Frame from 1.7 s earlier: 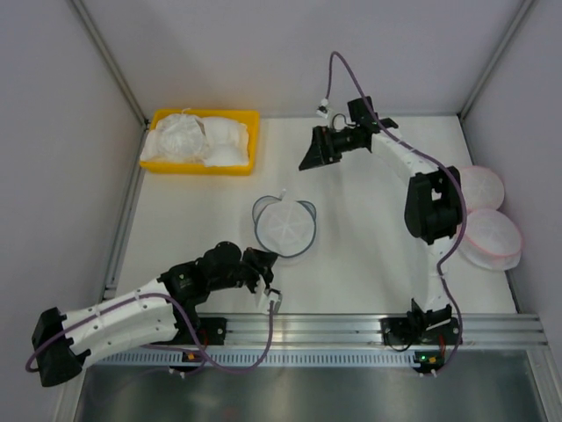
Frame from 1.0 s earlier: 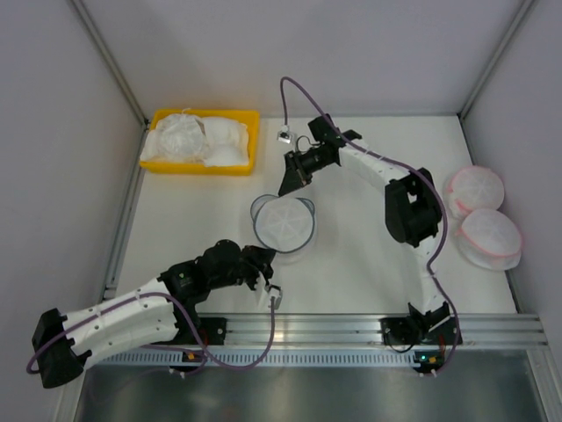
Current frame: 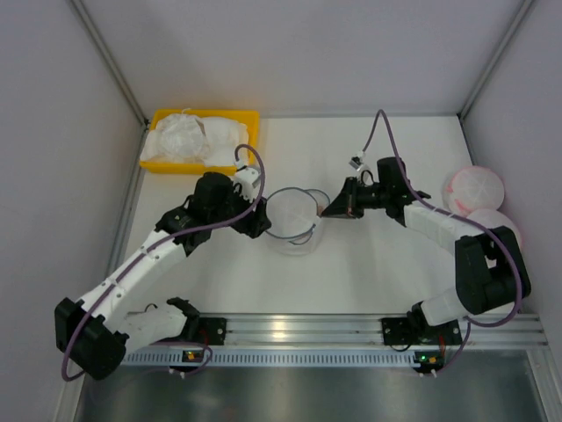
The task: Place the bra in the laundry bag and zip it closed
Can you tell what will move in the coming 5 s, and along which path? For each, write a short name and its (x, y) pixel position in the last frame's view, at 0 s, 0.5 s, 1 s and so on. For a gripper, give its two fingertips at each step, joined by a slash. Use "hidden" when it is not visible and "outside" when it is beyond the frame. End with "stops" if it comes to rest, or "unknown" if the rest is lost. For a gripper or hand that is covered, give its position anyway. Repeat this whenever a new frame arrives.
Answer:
robot's left gripper: (255, 214)/(271, 224) (258, 216)/(271, 211) (272, 220)/(275, 217) (275, 207)/(275, 207) (279, 207)/(279, 207) (281, 207)/(281, 207) (272, 198)/(280, 193) (304, 206)/(305, 225) (325, 246)/(317, 259) (317, 243)/(309, 253) (309, 245)/(308, 246)
robot's right gripper: (322, 214)/(322, 214) (324, 216)/(324, 216) (322, 217)/(326, 218) (323, 215)/(337, 220) (319, 214)/(330, 222) (320, 216)/(322, 218) (314, 219)/(314, 219) (302, 220)/(302, 220) (299, 220)/(299, 220) (297, 221)/(297, 221) (298, 224)/(299, 224)

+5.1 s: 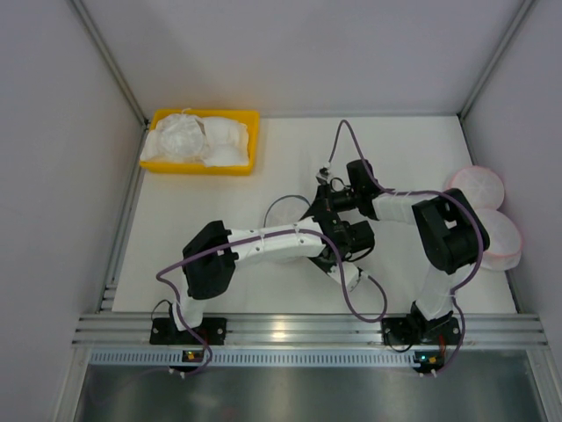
white mesh laundry bag with blue trim: (290, 229) (290, 230) (288, 239) (286, 244) (287, 245) (289, 245) (290, 249) (291, 251) (293, 245) stops
robot's left gripper: (307, 246)/(307, 246) (306, 255)/(306, 255) (310, 264)/(310, 264) (321, 258)/(321, 258) (322, 258)/(322, 258) (313, 277)/(313, 277) (324, 260)/(324, 260) (326, 260)/(326, 260) (318, 272)/(318, 272) (324, 254)/(324, 254) (324, 256)/(324, 256)
robot's right gripper: (299, 224)/(299, 225) (297, 221)/(297, 221) (296, 214)/(307, 219) (311, 230)/(320, 233) (305, 241)/(305, 241) (301, 228)/(302, 228) (320, 217)/(332, 217) (314, 237)/(314, 237) (303, 217)/(308, 218) (320, 235)/(332, 235) (314, 239)/(314, 239)

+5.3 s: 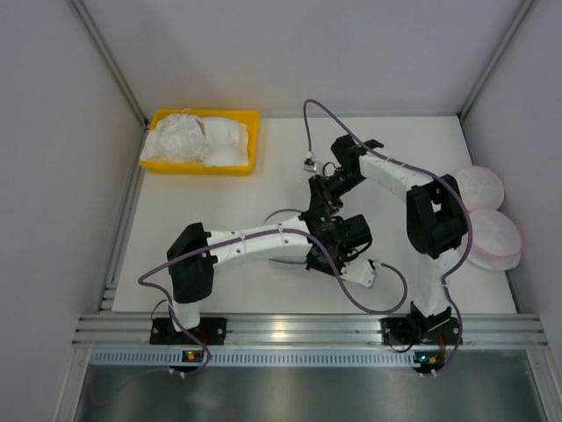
white mesh laundry bag with blue trim: (291, 239) (290, 243) (289, 243) (288, 247) (289, 250) (288, 244) (292, 243) (291, 240) (290, 240) (290, 221) (294, 174)
robot's left gripper: (318, 265)/(318, 265) (327, 254)/(327, 254) (325, 257)/(325, 257) (324, 265)/(324, 265) (329, 253)/(329, 253) (320, 271)/(320, 271) (321, 267)/(321, 267) (323, 260)/(323, 260) (314, 265)/(314, 265) (314, 251)/(304, 283) (289, 198)/(300, 227)
robot's right gripper: (307, 223)/(310, 224) (316, 228)/(327, 228) (312, 232)/(312, 232) (306, 219)/(315, 219) (319, 238)/(320, 238) (310, 220)/(310, 220) (316, 221)/(326, 221) (313, 239)/(321, 243) (311, 235)/(311, 235) (308, 224)/(308, 224) (310, 176)/(310, 176)

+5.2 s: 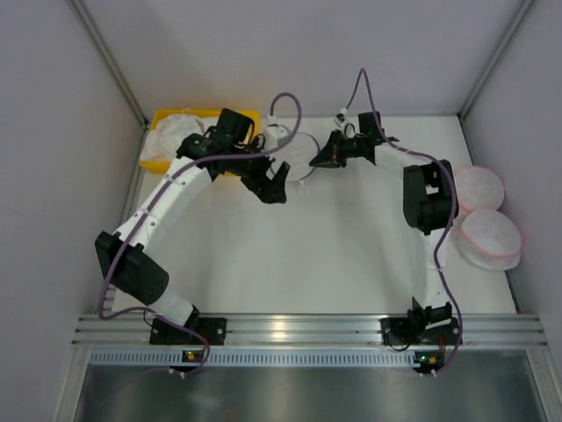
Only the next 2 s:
white mesh laundry bag with blue trim: (296, 158) (292, 137) stops
robot's left gripper: (268, 181)/(285, 200) (247, 175)/(268, 182) (239, 171)/(260, 176) (225, 197)/(249, 204) (216, 215)/(240, 224)
robot's right gripper: (310, 165)/(310, 165) (306, 148)/(308, 153) (333, 140)/(350, 144) (360, 215)/(382, 202) (364, 227)/(387, 214)

